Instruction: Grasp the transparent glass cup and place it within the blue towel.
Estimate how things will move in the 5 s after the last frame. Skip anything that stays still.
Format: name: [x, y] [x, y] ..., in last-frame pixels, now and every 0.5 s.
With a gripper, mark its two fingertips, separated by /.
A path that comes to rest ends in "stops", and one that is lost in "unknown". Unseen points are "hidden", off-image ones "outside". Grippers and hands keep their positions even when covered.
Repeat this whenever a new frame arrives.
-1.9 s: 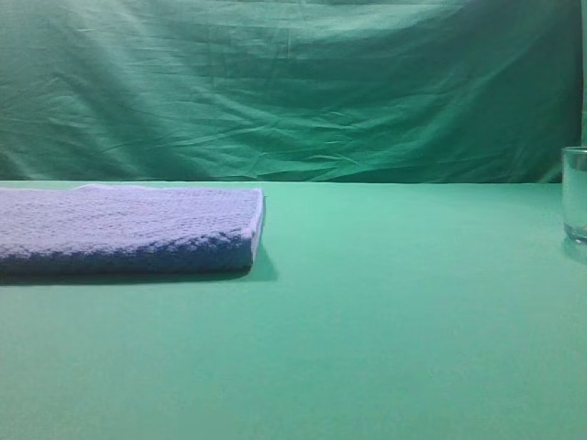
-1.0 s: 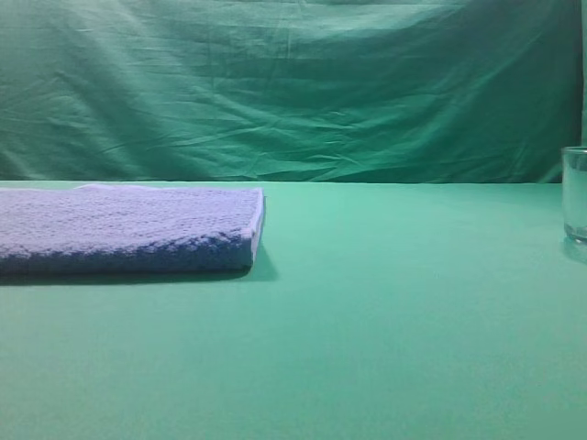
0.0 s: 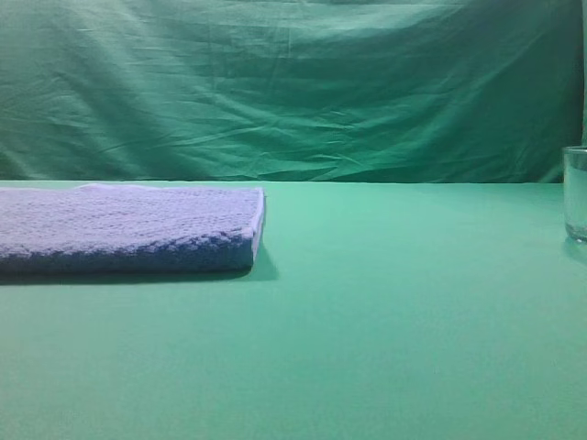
transparent glass cup: [578, 194] [578, 194] [578, 194] [578, 194] [578, 194] [574, 194] [567, 192] [448, 68] [185, 51] [39, 156] [30, 180]
black robot gripper: outside outside outside outside outside outside outside [475, 30]/[496, 37] [221, 28]/[244, 37] [53, 149]/[82, 151] [37, 139]/[97, 142]

